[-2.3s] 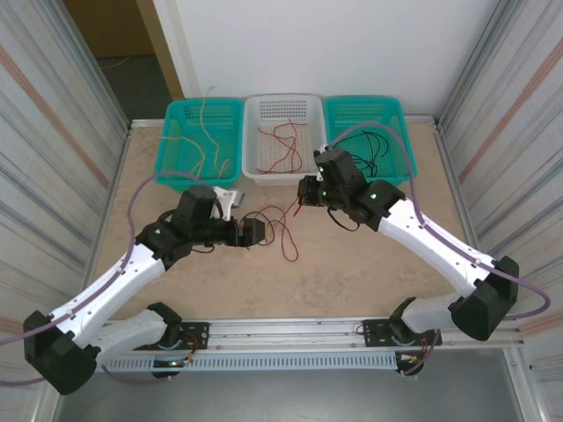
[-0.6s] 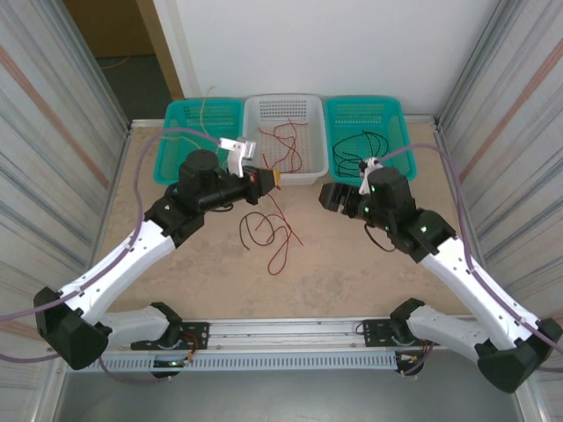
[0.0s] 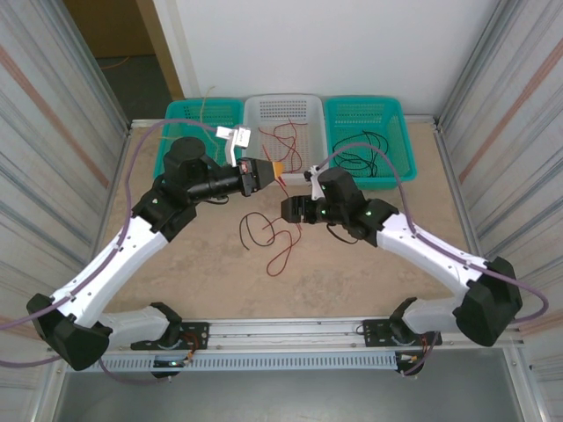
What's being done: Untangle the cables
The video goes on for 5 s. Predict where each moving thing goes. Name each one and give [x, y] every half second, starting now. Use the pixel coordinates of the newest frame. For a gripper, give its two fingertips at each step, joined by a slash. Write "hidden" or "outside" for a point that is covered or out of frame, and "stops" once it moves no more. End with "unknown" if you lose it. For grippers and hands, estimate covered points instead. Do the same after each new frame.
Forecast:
red cable: [285, 193] [275, 188] [264, 184] [261, 186] [269, 170] [276, 156] [280, 154] stops
robot's left gripper: [282, 168]/[283, 168] [277, 162]/[277, 162] [251, 139]/[252, 139] [205, 140]/[205, 140] [194, 160]/[211, 150] [191, 195]/[212, 183] [228, 226]/[246, 221] [230, 230]/[250, 226] [233, 236]/[249, 232] [236, 235]/[249, 231] [239, 237]/[251, 233]
robot's right gripper: [283, 207]/[302, 205] [281, 202]/[293, 200] [284, 205]/[285, 205] [281, 220]/[282, 220] [289, 189]/[289, 189] [317, 155]/[317, 155] [298, 133]/[299, 134] [298, 145]/[311, 149] [296, 218]/[310, 218] [301, 233]/[312, 234] [303, 233]/[304, 233]

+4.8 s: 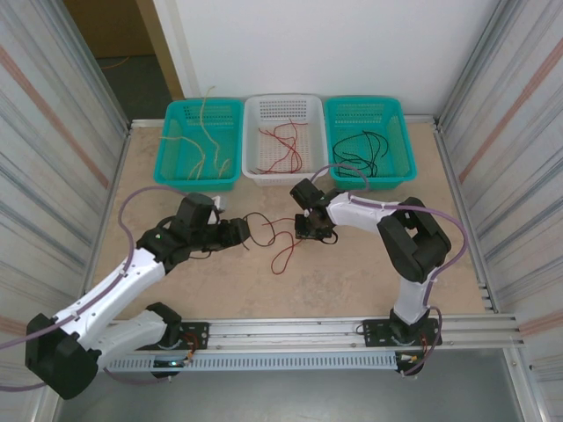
red cable: [284, 244] [280, 236] [277, 228] [273, 221] [280, 217] [287, 213] [293, 207] [300, 198] [303, 191] [303, 183] [306, 167]
robot's left gripper: [237, 236]/[250, 231] [247, 235]/[260, 231] [265, 226]/[276, 221] [269, 220]/[277, 216] [270, 214]/[270, 214] [296, 232]/[297, 232] [284, 228]/[284, 228] [257, 231]/[257, 231] [241, 228]/[241, 228] [236, 233]/[244, 231] [232, 232]/[249, 228]
robot's right gripper: [302, 235]/[309, 235] [305, 222]/[306, 222] [300, 206]/[301, 206] [289, 203]/[289, 203] [284, 207]/[284, 207] [301, 195]/[302, 195] [325, 201]/[325, 202] [344, 183]/[344, 183] [357, 170]/[357, 171] [349, 160]/[350, 161] [351, 148]/[351, 148]

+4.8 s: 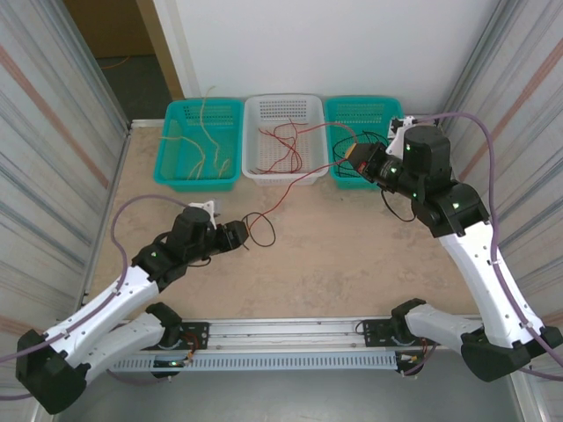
red cable: [305, 171] [308, 162] [330, 154] [347, 153] [376, 112] [372, 119] [370, 127] [369, 135] [367, 142] stops
robot's left gripper: [233, 233]/[247, 229] [228, 235]/[252, 229] [214, 236]/[237, 225] [222, 235]/[238, 228] [229, 242]/[244, 236] [229, 242]/[245, 236] [228, 242]/[245, 236] [229, 249]/[244, 244] [236, 243]/[245, 242] [237, 247]/[245, 245] [243, 244]/[244, 243]
robot's right gripper: [350, 152]/[350, 152] [354, 143]/[354, 143] [373, 133]/[373, 133] [385, 128]/[385, 128] [406, 87]/[406, 87] [397, 89]/[397, 90] [400, 95]/[406, 103] [346, 140]/[357, 146] [310, 210]/[322, 211] [307, 201]/[319, 203] [305, 199]/[317, 201]

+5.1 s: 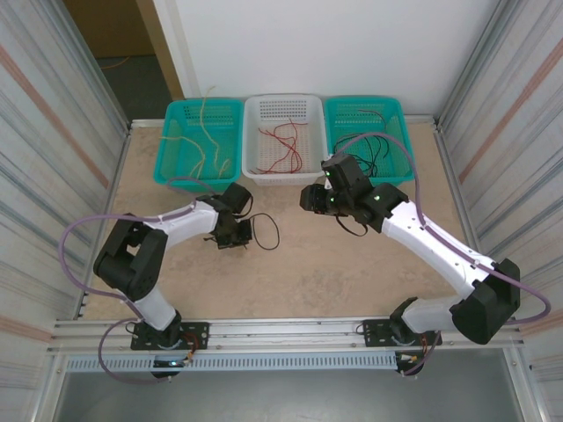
black cable: [260, 231] [260, 231] [260, 231] [260, 231] [260, 231] [259, 231] [266, 221] [277, 210] [283, 207] stops
robot's left gripper: [243, 243]/[244, 243] [239, 241]/[244, 239] [243, 240]/[243, 240] [247, 226]/[248, 226] [242, 237]/[251, 237] [240, 242]/[245, 242] [248, 231]/[248, 231] [255, 211]/[255, 211] [262, 213]/[263, 213] stops
robot's right gripper: [304, 199]/[316, 200] [301, 201]/[313, 203] [300, 202]/[312, 204] [301, 200]/[314, 201] [302, 200]/[315, 201] [303, 200]/[316, 201] [331, 161]/[345, 165] [342, 126]/[353, 132] [336, 133]/[345, 139] [340, 139]/[342, 140] [345, 135]/[345, 135]

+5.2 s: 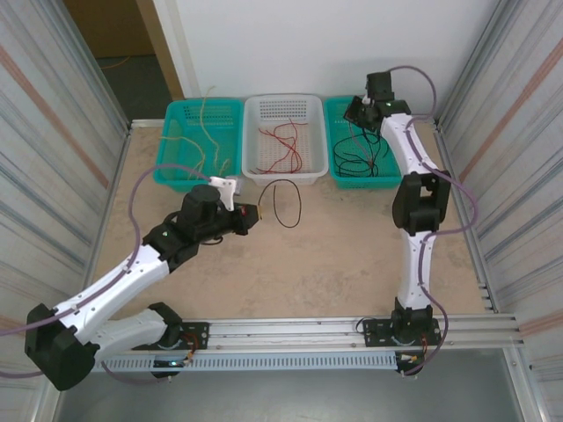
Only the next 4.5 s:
red cable: [363, 134] [331, 141] [300, 148] [287, 151] stops
black cable: [281, 202] [281, 184] [280, 165] [301, 149] [337, 134] [363, 130] [355, 160] stops
robot's left gripper: [260, 210]/[260, 210] [245, 196]/[245, 196] [244, 182]/[244, 182] [300, 144]/[301, 144] [343, 129]/[343, 129] [346, 130]/[360, 127] [307, 149]/[334, 149] [168, 205]/[200, 201] [145, 214]/[176, 205] [166, 200]/[196, 198]
robot's right gripper: [350, 116]/[350, 116] [287, 104]/[288, 104] [286, 138]/[303, 138] [386, 185]/[406, 192] [387, 212]/[407, 219] [389, 209]/[410, 217] [383, 191]/[414, 202] [393, 211]/[424, 224] [381, 200]/[411, 206] [374, 194]/[403, 197]

